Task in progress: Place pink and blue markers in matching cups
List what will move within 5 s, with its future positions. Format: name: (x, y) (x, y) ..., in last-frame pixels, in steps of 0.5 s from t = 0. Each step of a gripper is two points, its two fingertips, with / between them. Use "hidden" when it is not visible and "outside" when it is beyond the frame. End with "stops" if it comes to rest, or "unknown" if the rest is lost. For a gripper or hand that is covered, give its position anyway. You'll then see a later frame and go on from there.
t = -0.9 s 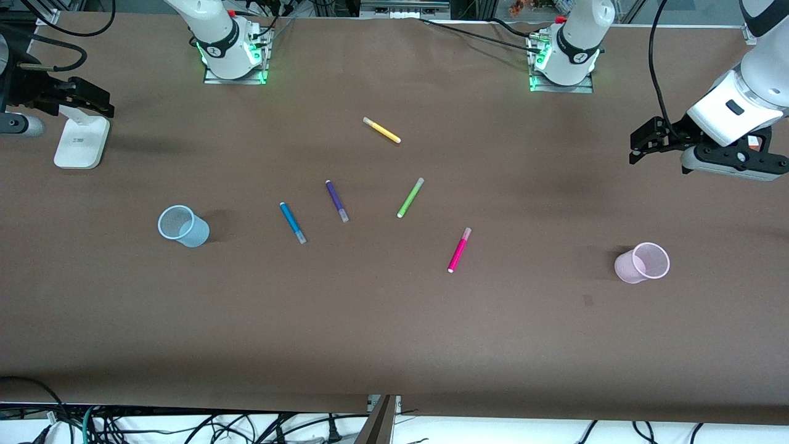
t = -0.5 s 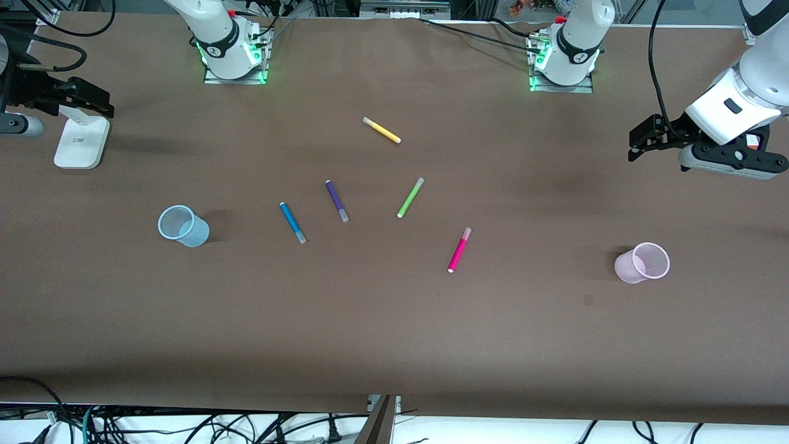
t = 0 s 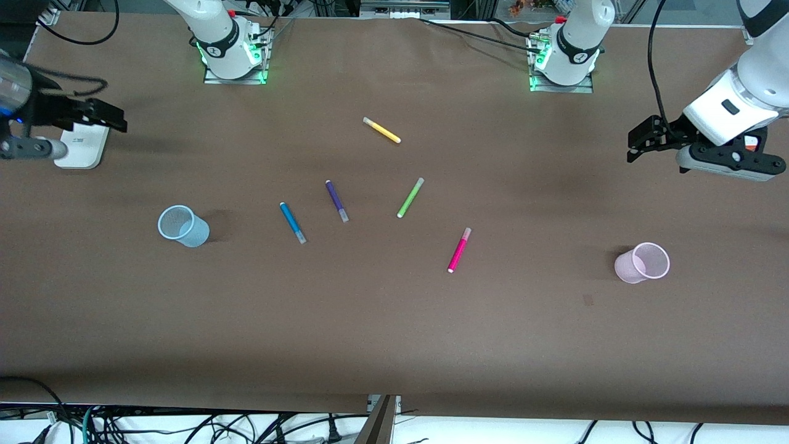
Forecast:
blue marker: (292, 222) (292, 222) (292, 222) (292, 222) (292, 222) (294, 221) hidden hidden hidden (186, 223) (185, 225)
robot's left gripper: (628, 158)/(679, 166) (542, 211)/(582, 223) (476, 227)/(509, 236) (460, 226)/(491, 233) (456, 227)/(479, 231) (457, 232)/(474, 235) (468, 233)/(474, 234) (536, 204)/(543, 207) (656, 199)/(664, 204) (703, 227)/(710, 233) (695, 237)/(700, 243)
robot's right gripper: (76, 128)/(124, 129) (153, 183)/(195, 179) (227, 223)/(263, 214) (265, 234)/(296, 223) (280, 244)/(309, 232) (295, 243)/(307, 238) (291, 249)/(297, 246) (252, 237)/(256, 231) (199, 229)/(200, 222) (199, 223)/(198, 216) (189, 213)/(187, 207)

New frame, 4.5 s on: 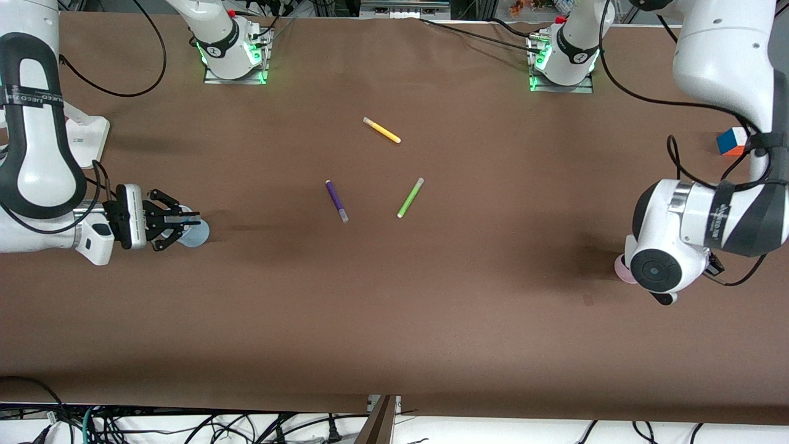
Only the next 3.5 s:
robot's left gripper: (703, 229)/(710, 235) (694, 237)/(700, 243) (687, 240)/(694, 247) (668, 231)/(696, 259) (643, 208)/(688, 233) (624, 179)/(677, 190) (631, 163)/(684, 170) (637, 162)/(689, 168)
robot's right gripper: (198, 222)/(198, 215) (188, 213)/(187, 207) (184, 225)/(181, 202) (154, 237)/(160, 201) (123, 223)/(148, 200) (121, 192)/(163, 186) (99, 148)/(145, 146) (58, 124)/(107, 125)

